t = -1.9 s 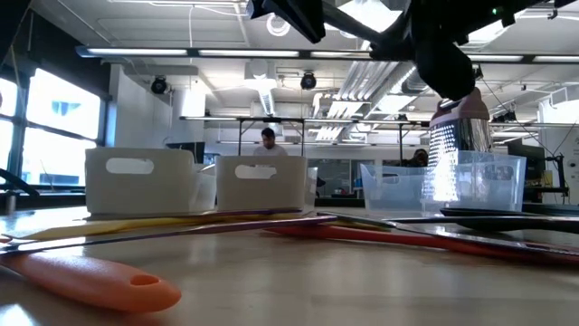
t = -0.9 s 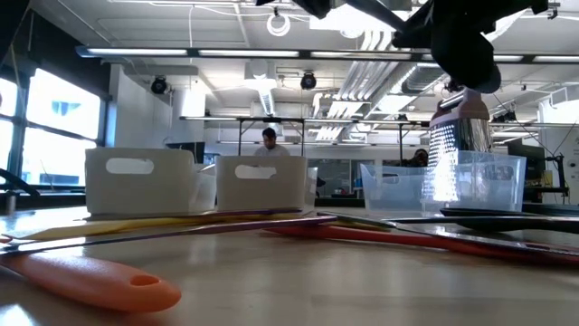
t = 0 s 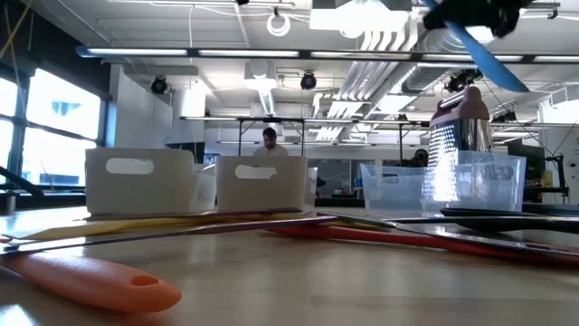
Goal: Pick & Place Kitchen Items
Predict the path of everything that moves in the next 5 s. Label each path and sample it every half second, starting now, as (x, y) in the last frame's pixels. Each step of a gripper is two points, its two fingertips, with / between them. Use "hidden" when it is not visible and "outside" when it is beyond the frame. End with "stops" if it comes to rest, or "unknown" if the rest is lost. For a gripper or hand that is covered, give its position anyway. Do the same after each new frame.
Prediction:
blue spatula: (473, 45) (437, 95) (437, 125) (442, 155) (437, 168) (429, 179) stops
clear plastic bin: (444, 185) (444, 185) (445, 185) (454, 185) (461, 185) stops
robot's left gripper: (245, 2)/outside outside outside outside outside outside outside outside outside stops
robot's right gripper: (424, 24)/(424, 26) (403, 90)/(404, 92) (406, 120)/(407, 122) (417, 154)/(419, 155) (415, 169)/(417, 171) (408, 166)/(413, 171) (384, 117)/(388, 132) (412, 36)/(394, 60) (441, 10)/(416, 32) (522, 94)/(479, 106) (509, 143)/(465, 154)

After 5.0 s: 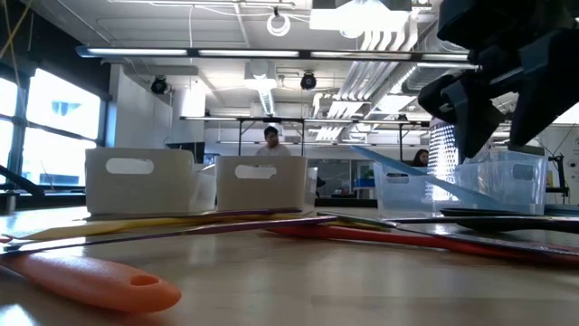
iridescent metal knife: (489, 221) (489, 221) (489, 221) (490, 221) (495, 222) (498, 213) (494, 196) (491, 179) hidden hidden hidden
robot's right gripper: (509, 143)/(465, 154) (485, 149)/(452, 158) (470, 211)/(438, 205) (473, 231)/(442, 221) (476, 248)/(453, 240) (465, 245)/(460, 243) (464, 227)/(459, 225) (454, 175)/(449, 173) outside outside outside

